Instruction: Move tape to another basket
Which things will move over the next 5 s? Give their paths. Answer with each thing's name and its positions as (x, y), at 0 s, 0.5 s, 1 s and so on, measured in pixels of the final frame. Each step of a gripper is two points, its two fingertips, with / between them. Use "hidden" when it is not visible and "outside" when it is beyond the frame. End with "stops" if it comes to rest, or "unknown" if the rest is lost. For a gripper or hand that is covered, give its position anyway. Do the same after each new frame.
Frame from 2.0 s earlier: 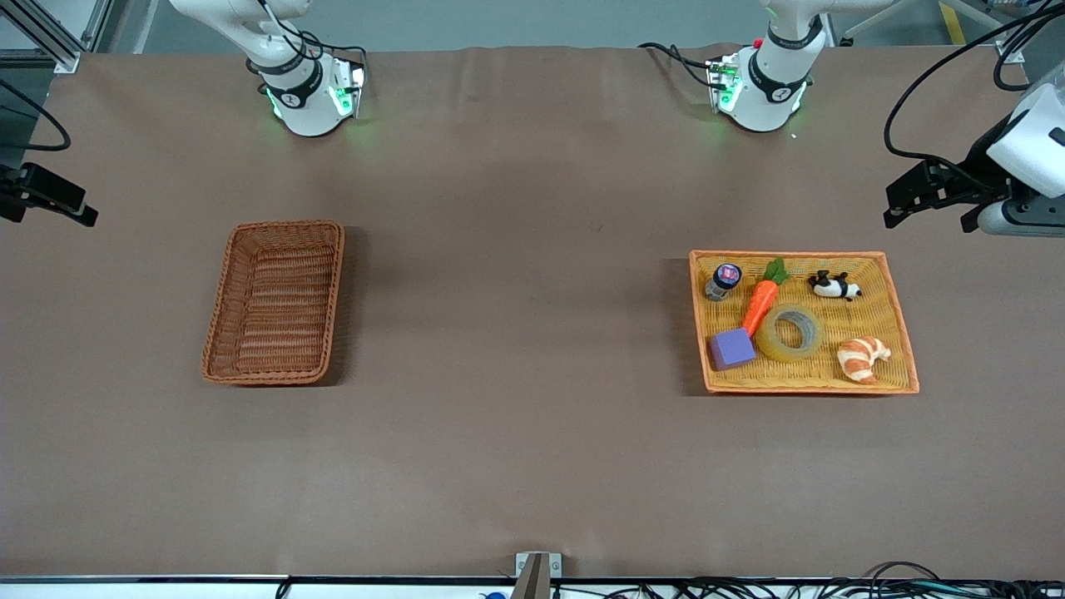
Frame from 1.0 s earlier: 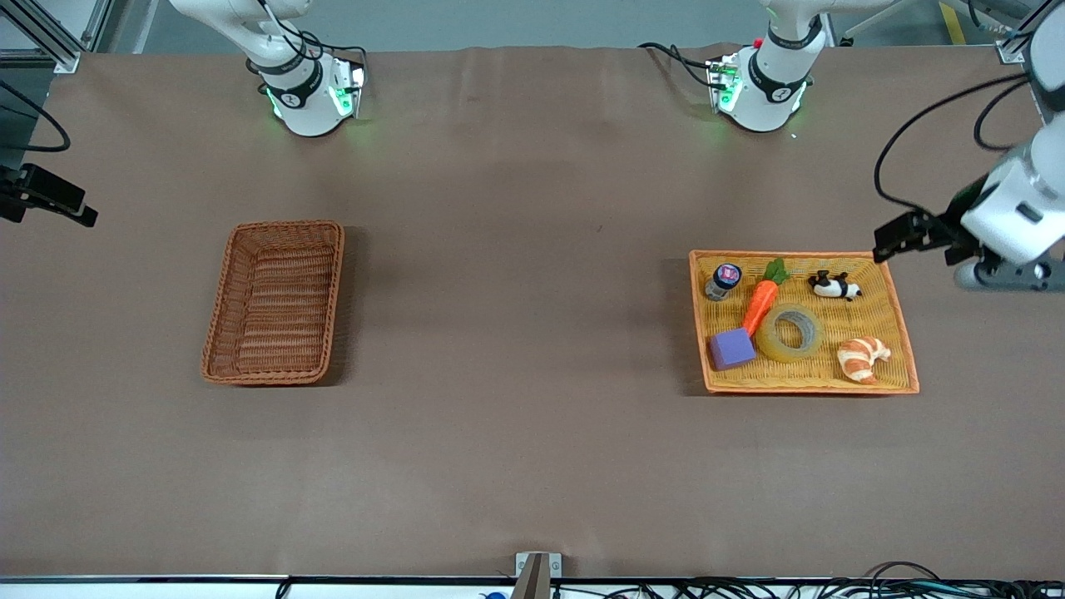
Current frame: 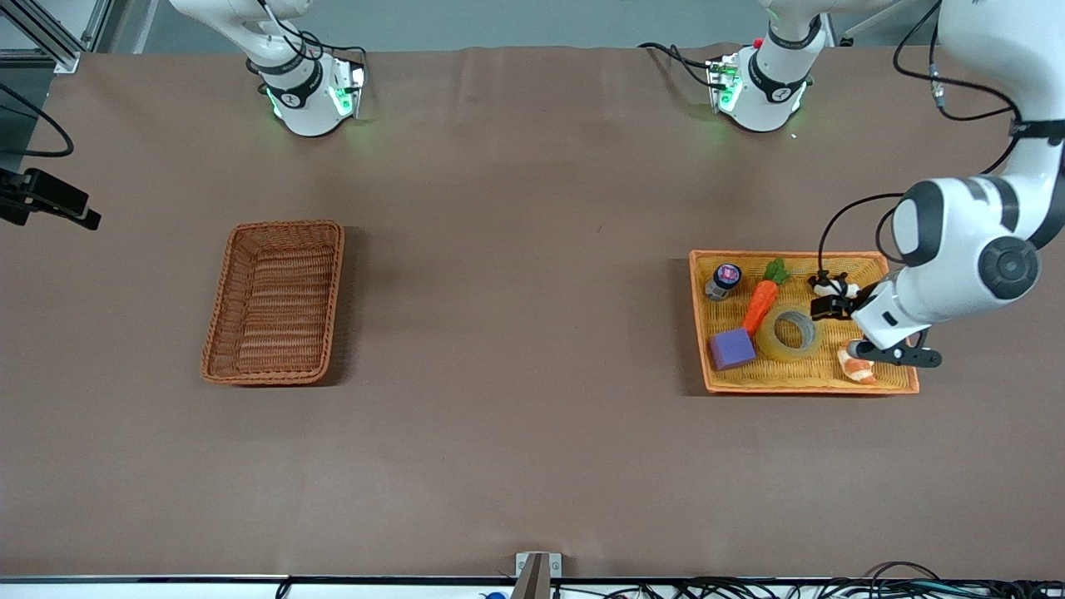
yellowish tape roll: (789, 333) (789, 333) (791, 332) (794, 328) (770, 312) (640, 286) (546, 281) (514, 296) (488, 308) stops
robot's left gripper: (816, 315)/(864, 321) (796, 326)/(838, 332) (798, 330)/(821, 333) (828, 333)/(838, 336) (802, 321)/(814, 324) (661, 286)/(673, 287) (567, 280)/(578, 281) (517, 297)/(527, 298) (501, 302)/(517, 305) (504, 302)/(551, 308) (599, 300)/(657, 298)
robot's right gripper: (29, 219)/(95, 223) (30, 221)/(97, 225) (31, 225)/(98, 230) (30, 225)/(96, 230) (31, 226)/(97, 230) (31, 226)/(97, 230) (34, 226)/(100, 230) (39, 227)/(105, 231) (68, 241)/(133, 242) (182, 275)/(244, 270) (334, 303)/(387, 292)

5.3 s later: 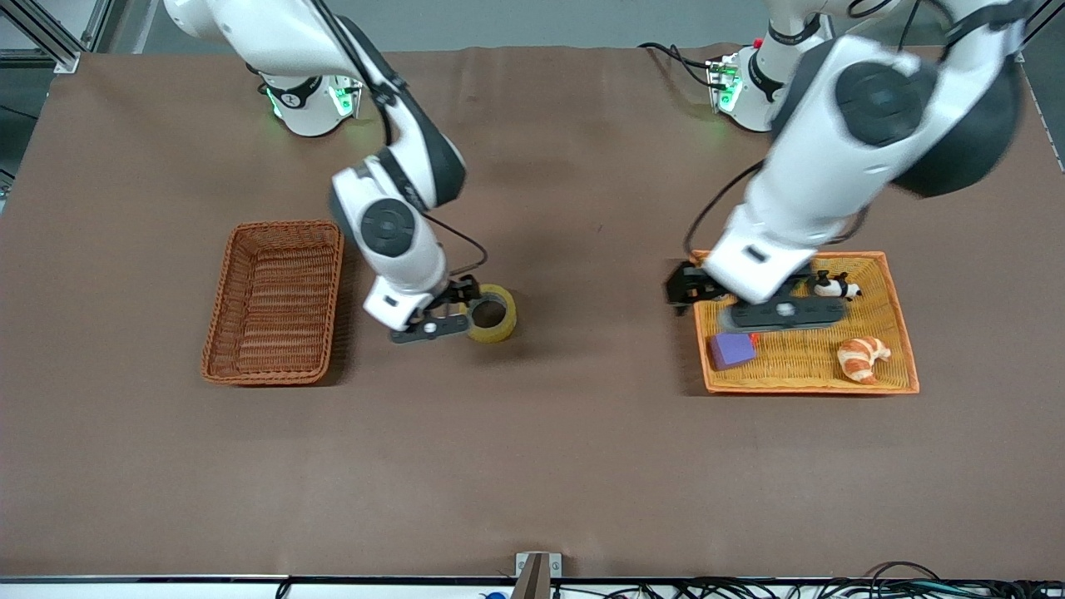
yellowish tape roll: (489, 313) (489, 313) (489, 313) (490, 310) (485, 308) (415, 324) (350, 315) (285, 306) (281, 298) (288, 292) (291, 294)
robot's left gripper: (678, 308)/(741, 305) (798, 295)/(866, 294) (841, 265)/(909, 264) (869, 210)/(938, 207) (850, 235)/(916, 231) (860, 239)/(925, 233) stops
robot's right gripper: (416, 312)/(463, 302) (450, 316)/(493, 304) (451, 314)/(491, 303) (462, 314)/(482, 308) (460, 315)/(470, 313) (378, 329)/(389, 329) (285, 332)/(297, 332) (246, 311)/(258, 310) (252, 300)/(262, 299) (256, 297)/(266, 296) (255, 296)/(272, 295)

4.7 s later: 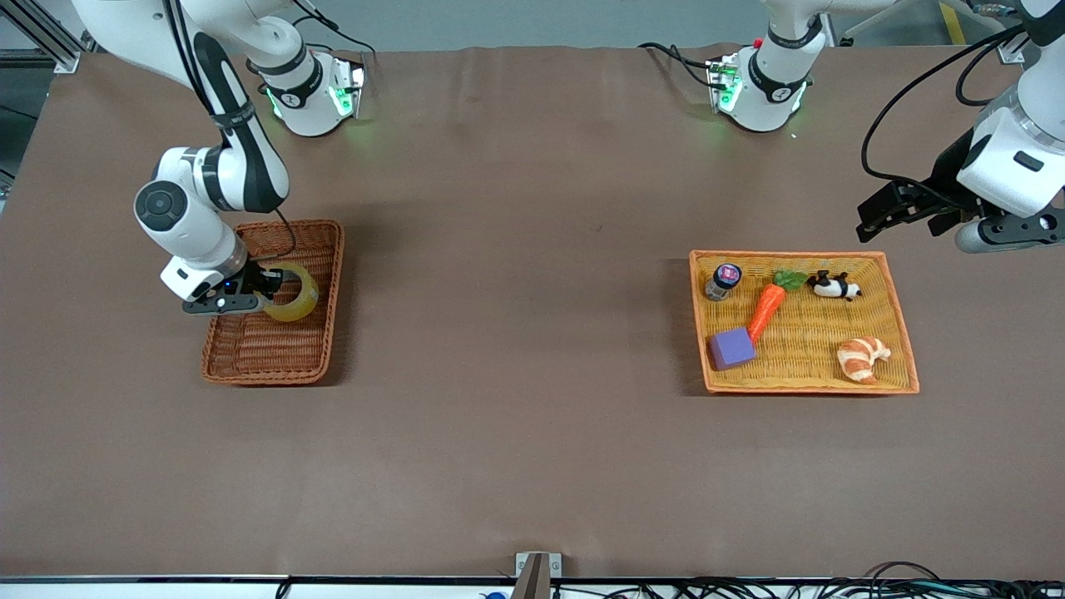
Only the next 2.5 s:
robot's right gripper: (258, 296)/(268, 295) (247, 298)/(276, 296) (196, 299)/(247, 298) (129, 272)/(189, 277) (87, 245)/(150, 255) (55, 208)/(120, 218)

